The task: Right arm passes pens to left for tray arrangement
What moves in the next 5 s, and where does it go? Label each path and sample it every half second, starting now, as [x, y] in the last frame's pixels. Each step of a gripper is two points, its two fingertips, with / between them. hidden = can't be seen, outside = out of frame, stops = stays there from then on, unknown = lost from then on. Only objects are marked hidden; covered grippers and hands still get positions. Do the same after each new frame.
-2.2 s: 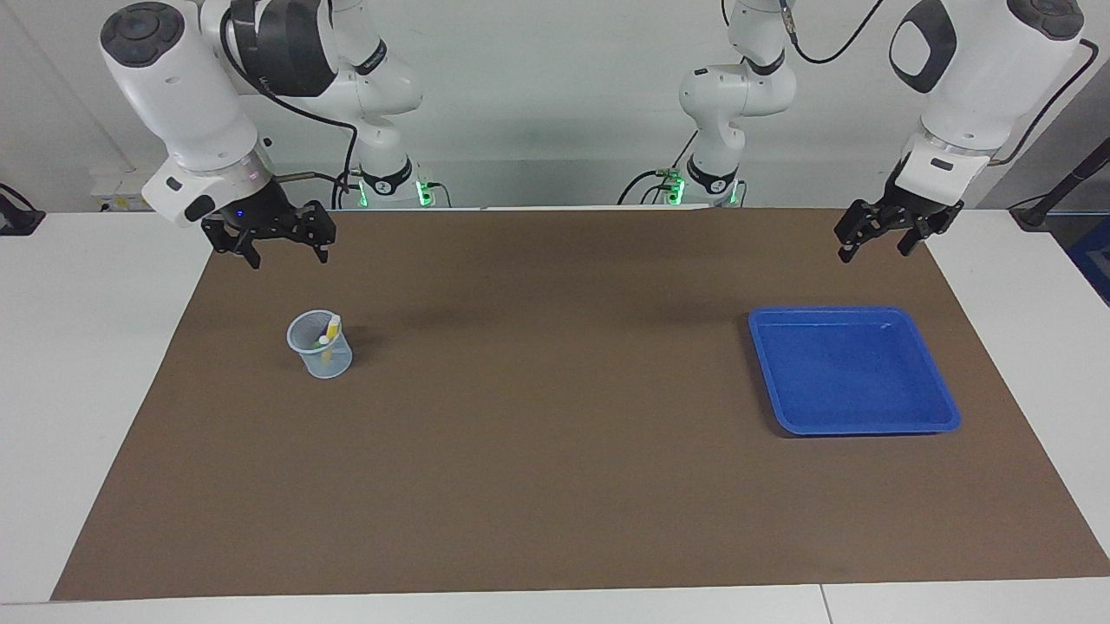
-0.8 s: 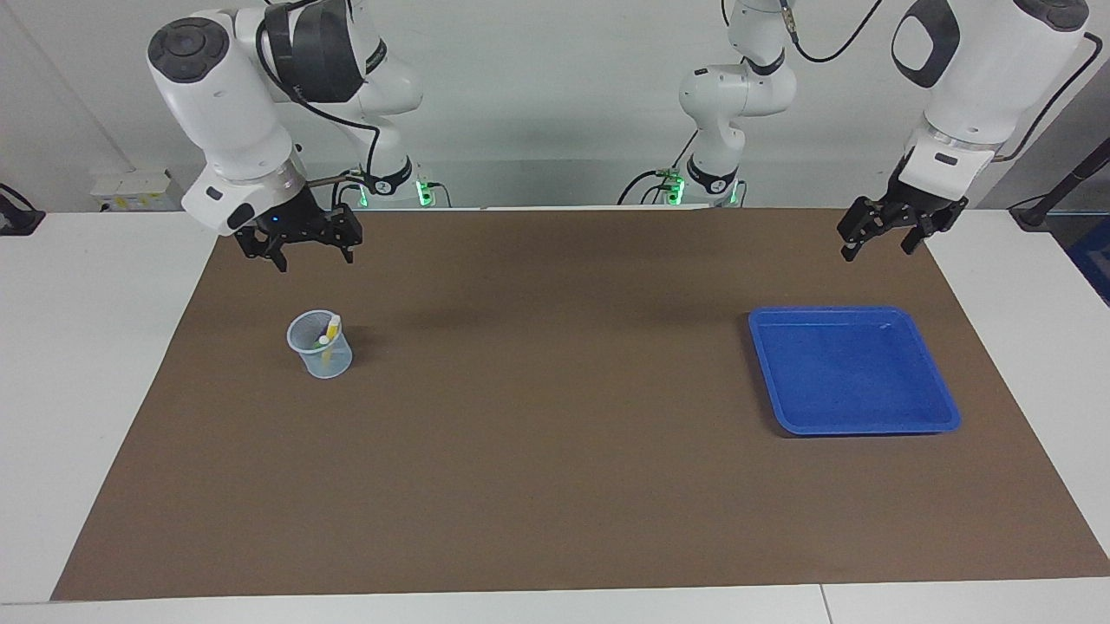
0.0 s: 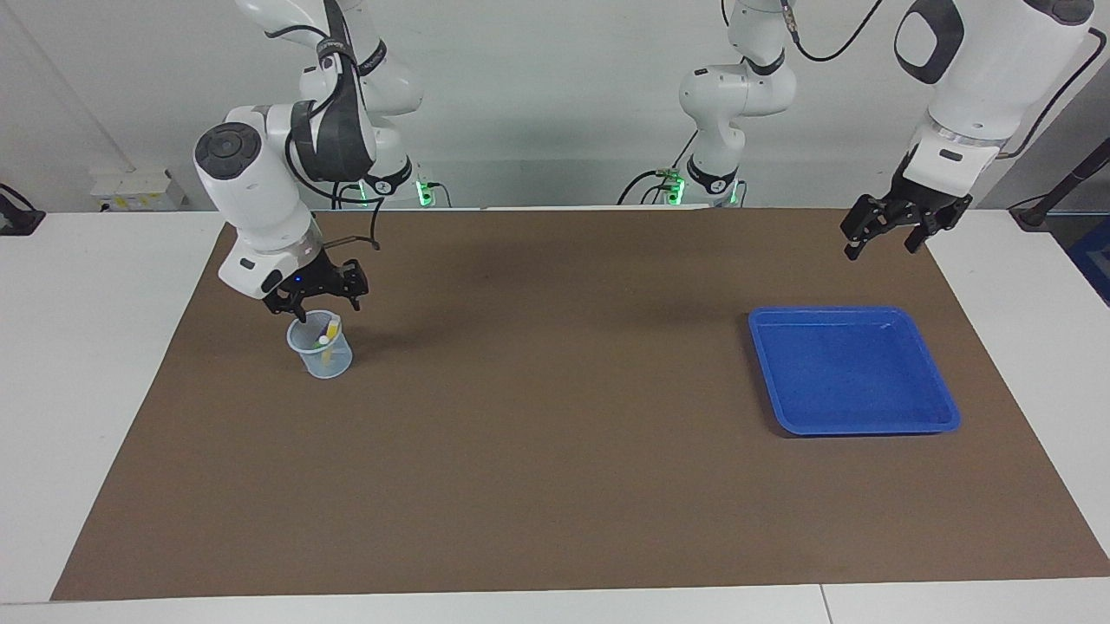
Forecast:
yellow pen: [330, 341] [330, 341] [330, 341] [330, 341] [329, 341] [318, 339] [302, 337] [300, 333] [305, 316] [342, 285] [433, 270]
robot's left gripper: [854, 255]/[910, 248] [855, 255]/[911, 248] [850, 255]/[906, 249] [845, 256]/[900, 250] [842, 257]/[897, 252] [826, 258]/[878, 254] [781, 268]/[828, 263] [749, 272]/[788, 270] [736, 271]/[768, 269] [725, 273]/[749, 271] [707, 267]/[723, 264]
robot's right gripper: [306, 318]/[356, 307] [313, 325]/[348, 318] [323, 326]/[345, 322] [323, 329]/[345, 325] [327, 328]/[338, 326] [312, 325]/[323, 322] [286, 325]/[296, 320] [286, 326]/[297, 321] [284, 306]/[295, 301] [314, 262]/[324, 256] [411, 246]/[421, 240]

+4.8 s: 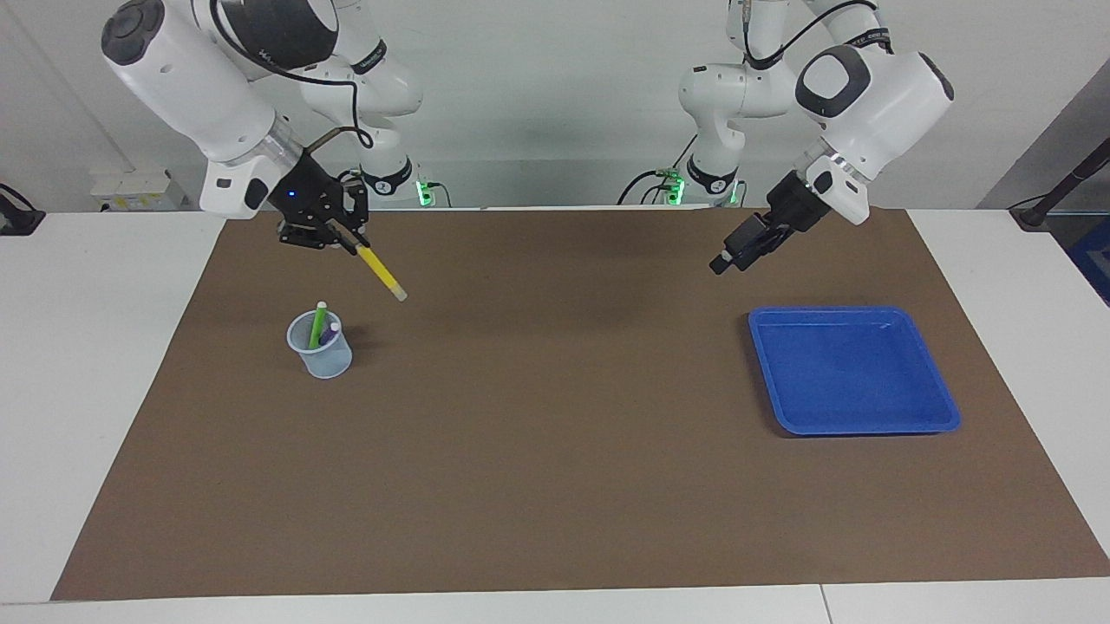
yellow pen: [380, 270] [487, 273] [547, 288] [598, 283] stops
robot's left gripper: [716, 270]/[738, 268] [701, 269]/[711, 263] [662, 277]/[663, 268] [634, 277]/[626, 265] [619, 277]/[602, 264] [599, 278]/[586, 265] [594, 277]/[584, 268] [589, 279]/[583, 274] stops
robot's right gripper: [357, 250]/[367, 244] [464, 251]/[474, 246] [521, 260]/[530, 257] [577, 251]/[585, 248] stops

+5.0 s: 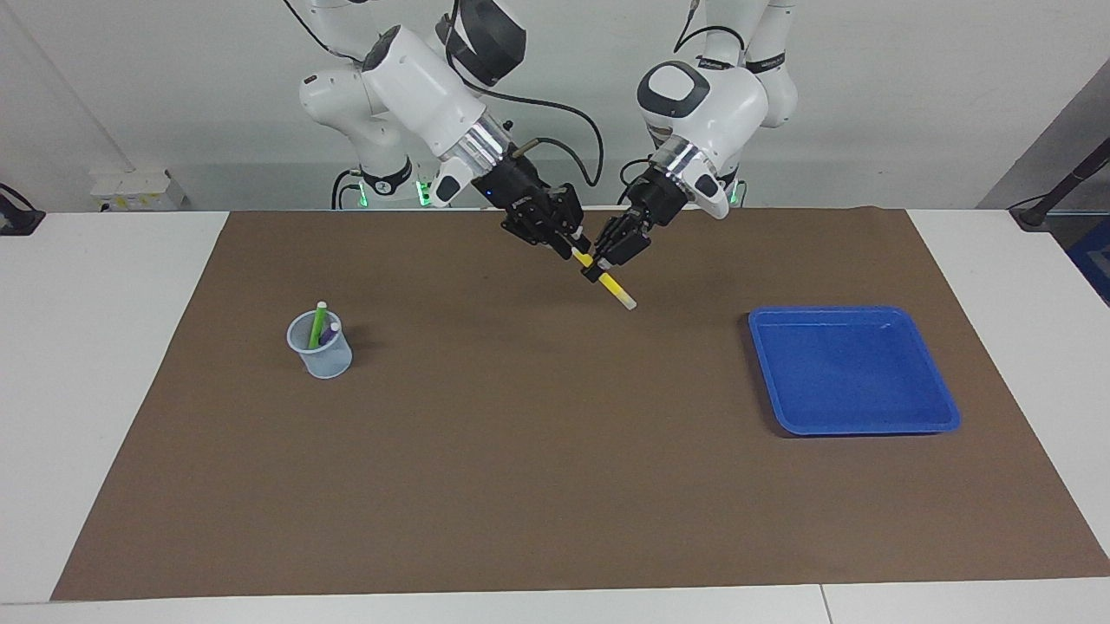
yellow pen: [604, 279] [612, 280] [655, 287] [702, 283] [759, 290] [791, 304] [806, 325] [810, 350] [805, 370] stops
purple pen: [321, 343] [321, 343] [321, 343] [321, 343] [321, 343] [321, 343] [321, 343] [321, 343] [319, 340] [310, 318] [349, 284]
robot's left gripper: [589, 279]/[586, 277] [592, 281]/[590, 279] [641, 285]/[643, 283] [684, 281]/[690, 279] [746, 284]/[753, 284] [776, 293]/[785, 293] [792, 314]/[801, 315] [792, 338]/[800, 338] [790, 363]/[798, 362] [787, 368]/[795, 368] [780, 367]/[801, 367]
robot's right gripper: [573, 255]/[586, 250] [521, 259]/[567, 245] [416, 279]/[468, 259] [344, 299]/[395, 277] [324, 317]/[366, 299] [317, 331]/[353, 317] [326, 336]/[352, 325] [327, 335]/[347, 327] [323, 335]/[333, 331] [307, 318]/[317, 312] [326, 276]/[336, 270]

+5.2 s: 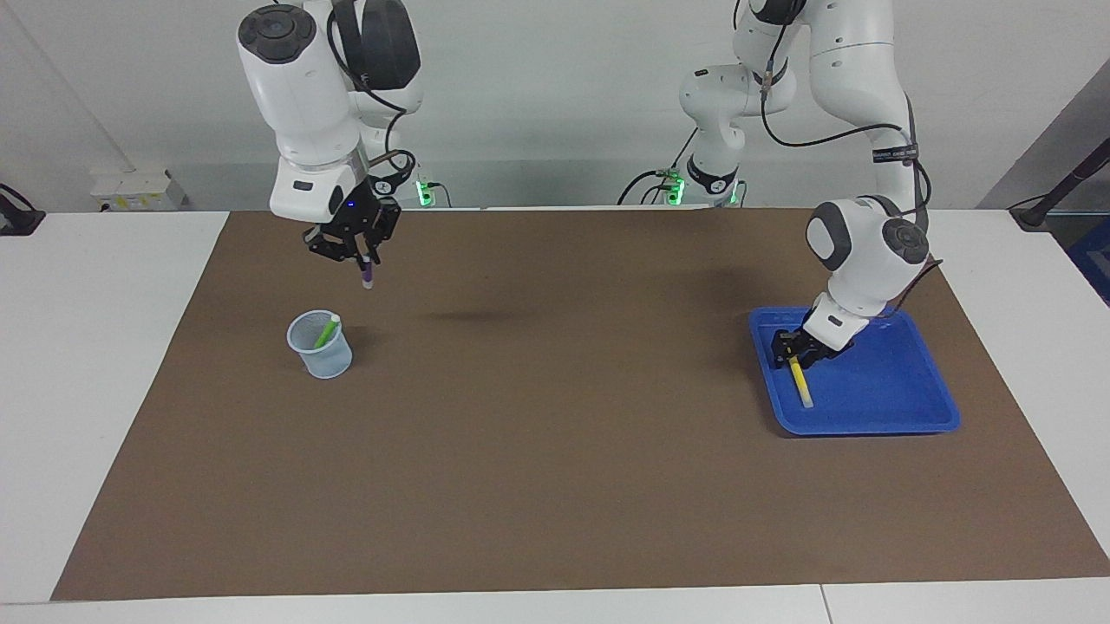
purple pen: [366, 270] [438, 253] [513, 260] [557, 267] [572, 273] [581, 277] [596, 284] [612, 281] stops
robot's left gripper: [778, 367]/[803, 367] [779, 369]/[808, 369] [783, 362]/[820, 361] [779, 355]/[807, 346] [762, 337]/[771, 314] [732, 333]/[721, 303] [694, 305]/[672, 274] [638, 294]/[618, 266] [634, 290]/[613, 263] stops
robot's right gripper: [362, 267]/[372, 262] [424, 251]/[435, 248] [497, 253]/[507, 251] [536, 260]/[544, 259] [544, 265]/[551, 264] [550, 269]/[557, 269] [564, 276]/[570, 275] [583, 270]/[588, 269] stops

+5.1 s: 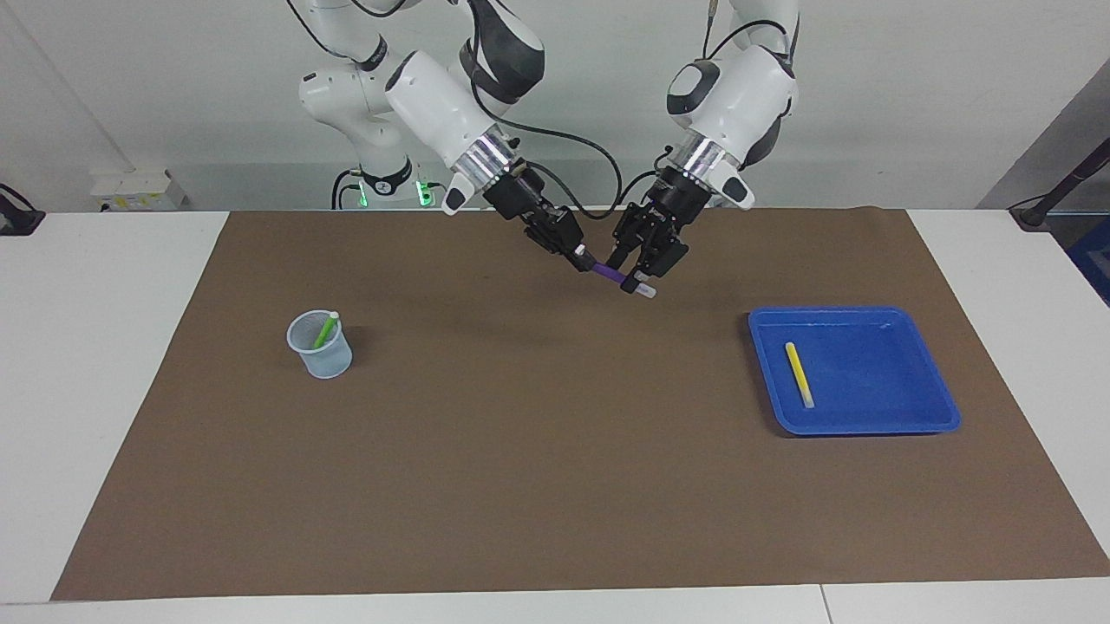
purple pen: [619, 277] [617, 281] [616, 280] [623, 279] [680, 277] [749, 276] [793, 296] [829, 323] [839, 346] [842, 362] [841, 364]
robot's left gripper: [627, 290]/[609, 271] [614, 285]/[609, 279] [615, 285]/[610, 280] [621, 286]/[618, 280] [672, 281]/[673, 277] [742, 278]/[748, 276] [794, 293]/[802, 293] [823, 321]/[832, 321] [831, 352]/[840, 352] [834, 365]/[843, 365] [830, 366]/[851, 366]
robot's right gripper: [587, 268]/[592, 267] [585, 270]/[590, 269] [583, 269]/[592, 268] [542, 272]/[576, 266] [452, 282]/[501, 267] [365, 305]/[415, 282] [336, 321]/[383, 299] [320, 329]/[358, 309] [320, 330]/[353, 312] [322, 328]/[342, 318] [324, 327]/[336, 320]

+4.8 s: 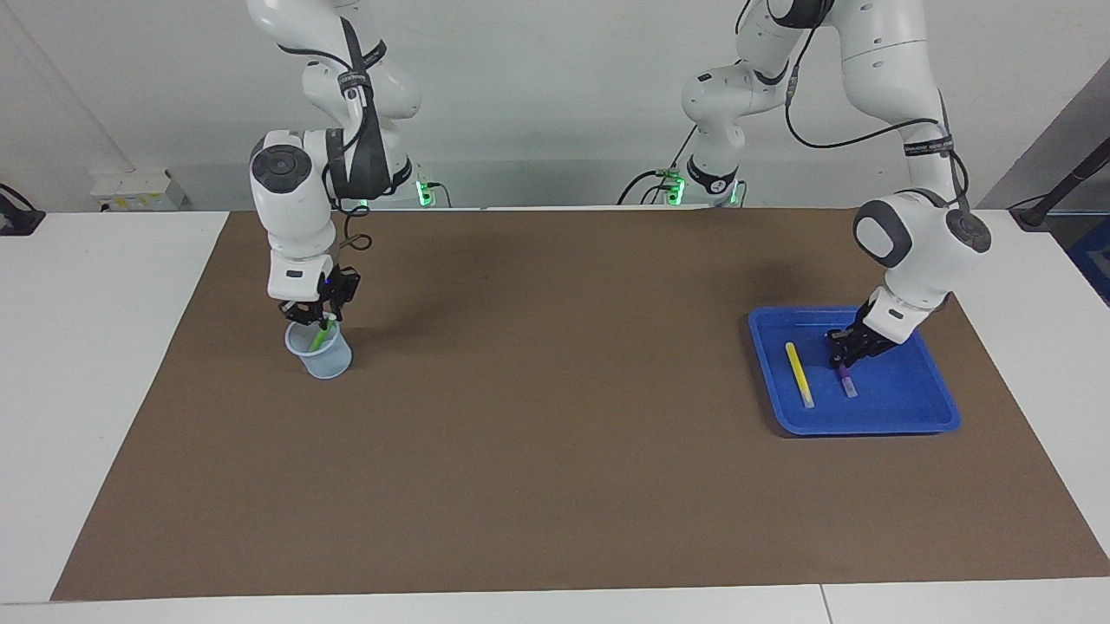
green pen: [321, 338] [321, 338] [318, 331] [317, 316] [361, 298] [450, 282] [523, 276] [571, 275] [599, 279] [609, 277] [609, 277]
robot's left gripper: [835, 367]/[845, 366] [827, 366]/[857, 365] [835, 362]/[864, 361] [834, 351]/[863, 346] [819, 338]/[839, 326] [805, 322]/[812, 303] [765, 313]/[760, 286] [726, 310]/[710, 280] [677, 309]/[657, 278] [644, 301]/[624, 271] [619, 294]/[600, 267]
robot's right gripper: [324, 327]/[337, 320] [324, 327]/[335, 321] [316, 319]/[325, 313] [305, 307]/[315, 300] [349, 287]/[359, 279] [436, 272]/[446, 266] [505, 264]/[515, 259] [546, 262]/[555, 260] [578, 260]/[585, 259] stops

